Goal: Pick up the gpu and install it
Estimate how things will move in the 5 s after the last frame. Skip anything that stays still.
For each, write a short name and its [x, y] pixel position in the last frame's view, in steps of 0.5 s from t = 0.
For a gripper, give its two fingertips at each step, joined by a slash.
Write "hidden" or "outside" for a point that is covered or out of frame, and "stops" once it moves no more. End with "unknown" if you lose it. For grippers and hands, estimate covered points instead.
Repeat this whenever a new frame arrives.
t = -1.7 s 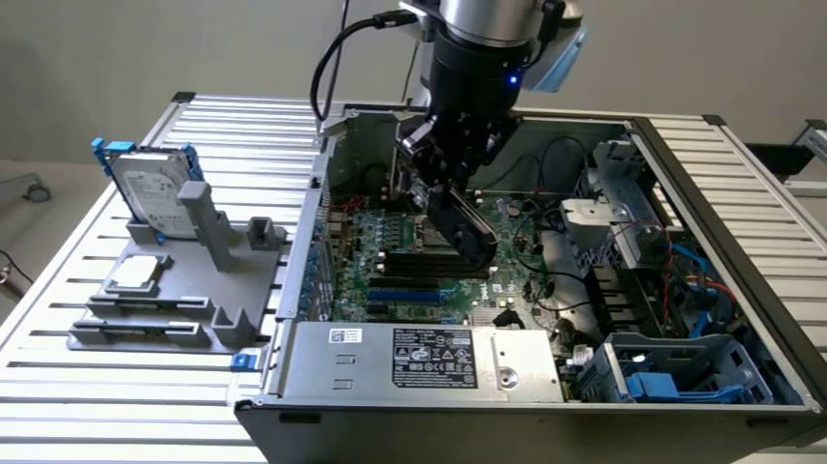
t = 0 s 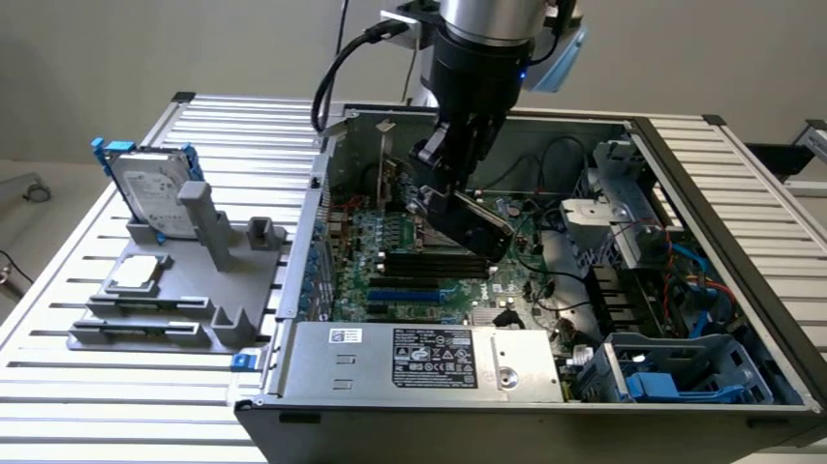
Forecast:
graphics card: [447, 210] [446, 210] [446, 210] [445, 210] [445, 210] [442, 212] [440, 214] [437, 215] [435, 217] [434, 220] [433, 225]
gripper: [451, 198]/[442, 206] [452, 197]/[445, 206] [453, 196]/[447, 205] [453, 196]/[448, 206] [452, 199]/[448, 209] [450, 202]/[448, 213] [449, 204]/[448, 215] [448, 206]/[448, 217] [439, 209]/[439, 220] [435, 212]/[435, 223] [435, 216]/[435, 227]

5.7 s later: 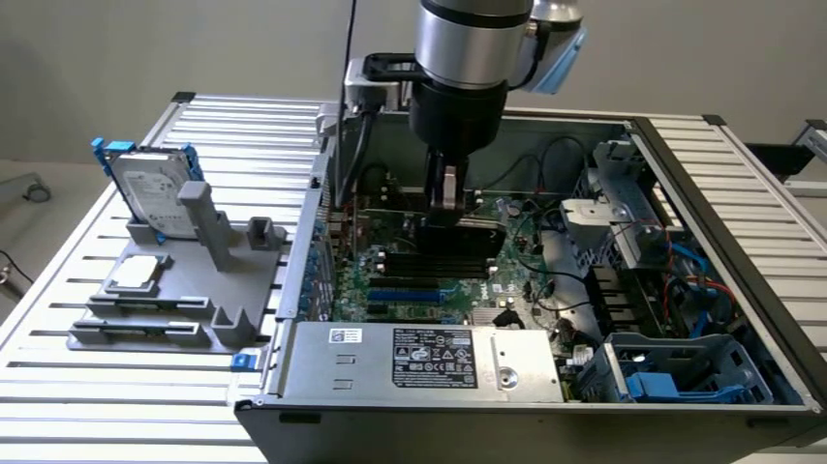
graphics card: [433, 231] [430, 234] [424, 239] [416, 245] [413, 247] [411, 250] [408, 253] [406, 255] [406, 257] stops
gripper: [433, 223]/[434, 235] [432, 227]/[432, 238] [426, 231]/[427, 242] [417, 235]/[418, 246] [412, 239]/[412, 250] [412, 241]/[413, 253] [412, 244]/[412, 256] [411, 246]/[412, 258] [411, 248]/[411, 259] stops

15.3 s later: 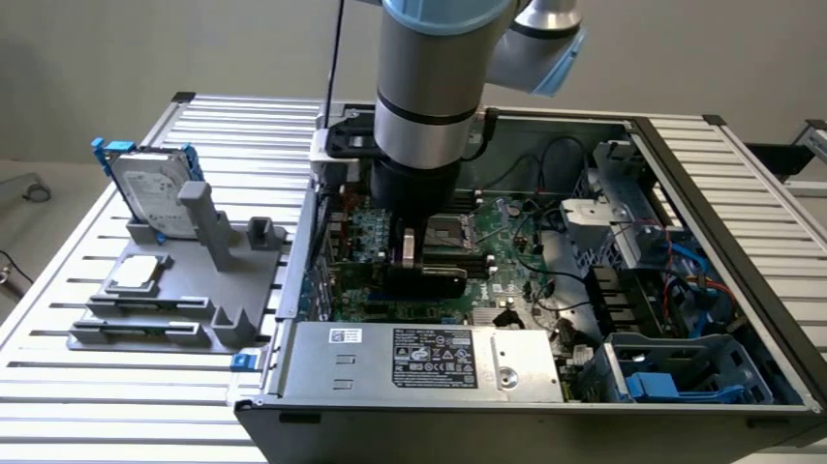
gripper: [400, 261]/[400, 279] [400, 252]/[400, 270] [400, 250]/[400, 268] [400, 257]/[400, 262] stops

